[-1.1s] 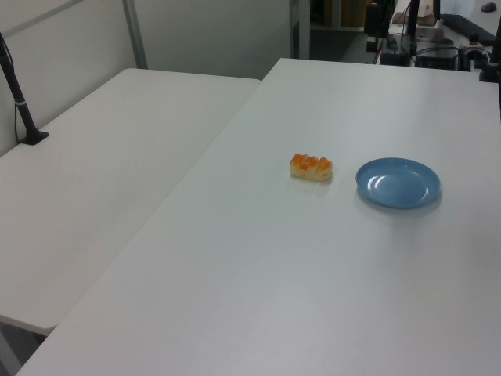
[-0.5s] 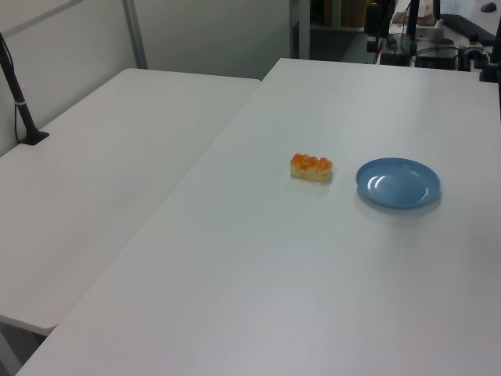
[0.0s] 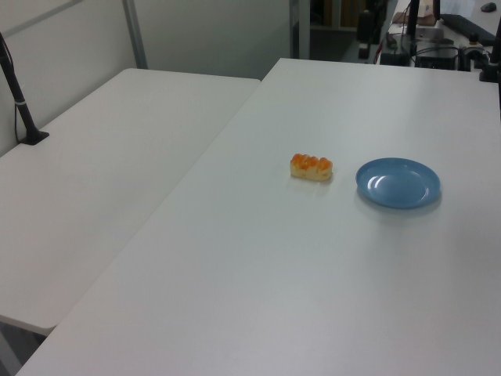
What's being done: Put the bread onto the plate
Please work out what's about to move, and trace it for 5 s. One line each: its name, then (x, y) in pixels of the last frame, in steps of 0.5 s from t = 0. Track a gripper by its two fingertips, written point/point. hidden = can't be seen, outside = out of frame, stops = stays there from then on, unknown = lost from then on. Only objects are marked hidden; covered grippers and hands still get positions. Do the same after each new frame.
golden bread loaf: (312, 168) (312, 168) (312, 168) (312, 168) (312, 168) (318, 164) (342, 154) (380, 156) (391, 169) (395, 179) (395, 180)
gripper: (374, 46)/(363, 60) (328, 99)/(318, 114) (314, 139)/(304, 156) (312, 155)/(302, 174) (314, 161)/(305, 178) (311, 166)/(307, 174) (344, 151)/(340, 159) (381, 158)/(379, 166) (390, 165)/(388, 177) (390, 158)/(386, 179) (377, 122)/(370, 143)

